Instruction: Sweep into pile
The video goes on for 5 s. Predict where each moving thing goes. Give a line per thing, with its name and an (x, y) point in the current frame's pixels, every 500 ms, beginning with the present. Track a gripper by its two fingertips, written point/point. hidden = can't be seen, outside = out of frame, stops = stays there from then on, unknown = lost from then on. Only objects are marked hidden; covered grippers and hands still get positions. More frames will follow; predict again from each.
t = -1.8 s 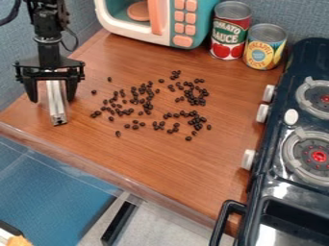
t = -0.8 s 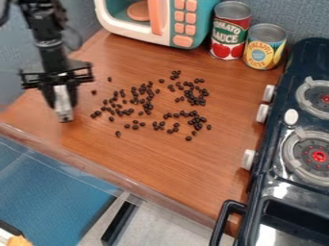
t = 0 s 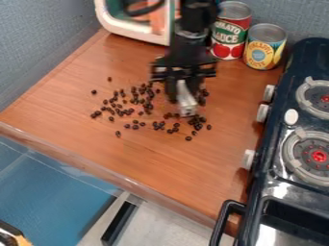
silver metal bar: (181, 83) (209, 82) (218, 87) (224, 85) (223, 85) (200, 82) (169, 83) (140, 84) (111, 83) (91, 85) (116, 65)
black beans: (158, 104) (158, 104) (158, 104) (158, 104) (158, 104) (156, 104) (149, 105) (137, 106) (121, 107) (109, 107) (107, 109)
black robot gripper: (172, 102)/(192, 100) (201, 100)/(220, 99) (211, 104)/(230, 103) (218, 101)/(237, 100) (217, 101)/(236, 100) (193, 100)/(211, 98) (161, 100)/(180, 99) (133, 102)/(152, 100) (105, 102)/(124, 100) (86, 103)/(105, 101) (114, 87)/(133, 82)

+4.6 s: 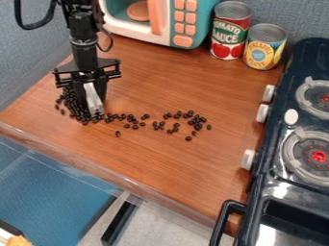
silver metal bar: (88, 86) (125, 70) (169, 92) (198, 111) (217, 119) (226, 124) (219, 124) (192, 117) (162, 110) (134, 101) (106, 92)
black beans: (107, 107) (107, 109) (107, 109) (107, 109) (107, 109) (107, 109) (106, 109) (103, 108) (98, 107) (87, 107) (76, 107)
black robot gripper: (83, 104)/(102, 102) (122, 91)/(141, 86) (161, 113)/(184, 111) (187, 132)/(210, 130) (206, 139)/(229, 138) (216, 143)/(239, 142) (209, 141)/(231, 142) (181, 135)/(203, 135) (152, 128)/(173, 128) (124, 119)/(145, 119) (97, 110)/(117, 109)

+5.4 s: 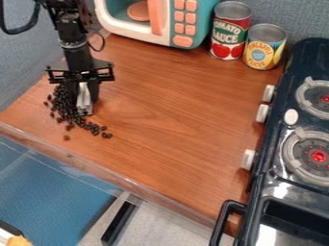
silver metal bar: (84, 85) (95, 78) (113, 91) (123, 116) (116, 118) (101, 107) (81, 99) (73, 97) (92, 100) (126, 114) (133, 129)
black beans: (68, 107) (65, 107) (64, 107) (63, 107) (62, 107) (60, 105) (53, 104) (48, 104) stops
black robot gripper: (75, 103)/(95, 102) (86, 97)/(107, 95) (102, 109)/(122, 109) (107, 131)/(126, 135) (97, 132)/(116, 137) (83, 120)/(102, 125) (63, 112)/(81, 117) (57, 110)/(75, 114) (76, 115)/(95, 118) (109, 130)/(129, 135) (117, 144)/(137, 150)

